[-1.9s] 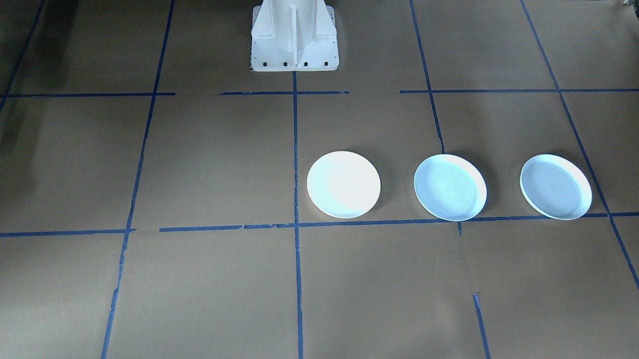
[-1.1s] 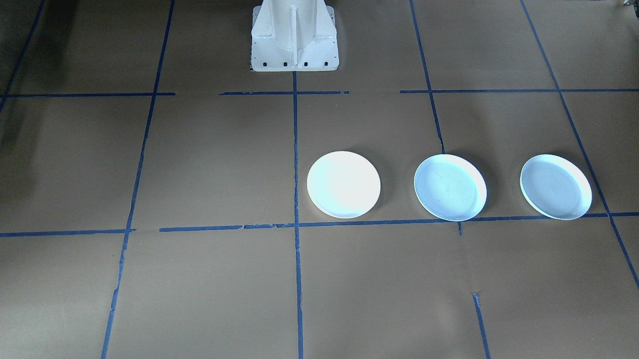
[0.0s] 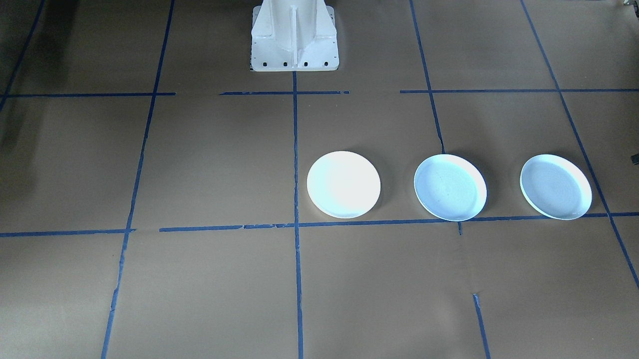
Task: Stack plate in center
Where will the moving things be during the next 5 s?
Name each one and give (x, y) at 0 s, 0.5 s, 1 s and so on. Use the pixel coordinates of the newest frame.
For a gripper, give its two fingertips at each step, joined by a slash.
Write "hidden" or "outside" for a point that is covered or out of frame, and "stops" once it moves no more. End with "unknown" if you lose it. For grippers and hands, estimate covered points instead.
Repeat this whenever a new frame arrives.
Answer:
light blue plate: (555, 186) (555, 186) (555, 186) (555, 187) (554, 188) (544, 187) (516, 184) (487, 180) (471, 178) (463, 178) (454, 178)
gripper: (632, 158)/(636, 165) (613, 166)/(617, 172) (593, 174)/(599, 180) (579, 181)/(585, 186) (580, 184)/(584, 188) (572, 186)/(575, 189) (544, 184)/(547, 187) (517, 182)/(520, 185) (502, 182)/(505, 185) (493, 182)/(496, 185) (484, 182)/(487, 185)

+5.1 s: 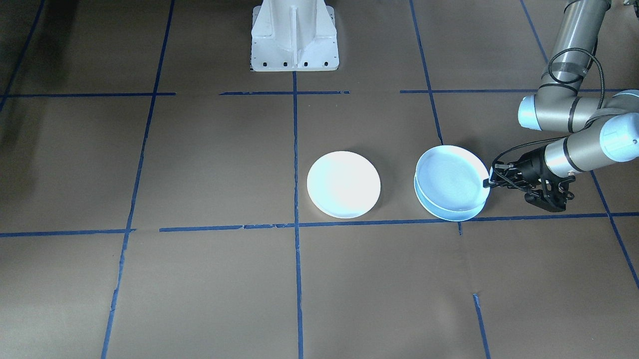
gripper: (483, 182)/(486, 185) (484, 184)/(487, 187) (484, 185)/(487, 188) (484, 185)/(487, 189) (478, 186)/(488, 190) (431, 181)/(440, 184) (380, 176)/(386, 177) (374, 175)/(381, 177) (369, 175)/(376, 177) (368, 175)/(373, 177) (373, 175)/(376, 178)

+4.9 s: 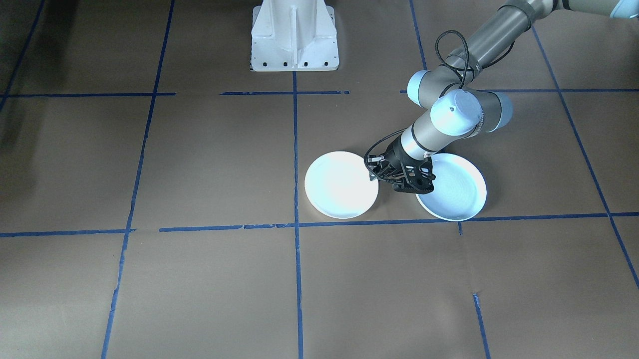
white plate: (341, 184) (357, 176) (391, 175) (426, 173) (455, 173) (454, 178) (453, 183) stops
gripper: (369, 176)/(372, 178) (390, 171)/(393, 174) (425, 171)/(427, 174) (461, 171)/(463, 174) (490, 171)/(492, 175) (490, 176)/(493, 180) (489, 181)/(494, 184) (489, 185)/(494, 187) outside outside outside

